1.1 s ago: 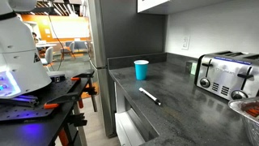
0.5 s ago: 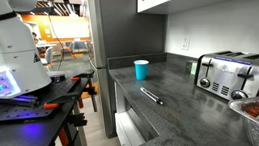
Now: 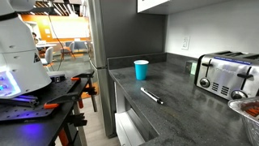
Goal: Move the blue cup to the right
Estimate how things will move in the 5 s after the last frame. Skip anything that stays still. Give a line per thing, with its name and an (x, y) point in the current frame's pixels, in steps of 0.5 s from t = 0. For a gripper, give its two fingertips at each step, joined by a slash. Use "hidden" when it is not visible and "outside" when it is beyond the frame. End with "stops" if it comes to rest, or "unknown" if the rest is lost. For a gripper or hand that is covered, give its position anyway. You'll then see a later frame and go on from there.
blue cup: (141, 70) (141, 70) (141, 70) (141, 70) (141, 70) (141, 70) (145, 69) (165, 66) (180, 72) (188, 82) (189, 90)
robot gripper: outside outside (142, 54)/(143, 49) (143, 61)/(144, 56) (143, 69)/(144, 64) (144, 69)/(145, 65) (146, 67)/(148, 64) (165, 64)/(166, 61) (178, 71)/(182, 66) (183, 81)/(190, 74) (183, 88)/(192, 81)

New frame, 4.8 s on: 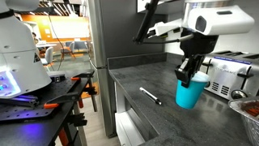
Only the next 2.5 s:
blue cup: (191, 89) (186, 92) (185, 95) (183, 98) stops
robot gripper: (185, 87)/(194, 80) (180, 90)/(189, 83) (179, 93)/(188, 86) (177, 97)/(187, 88) (178, 96)/(191, 85) (180, 94)/(193, 83)

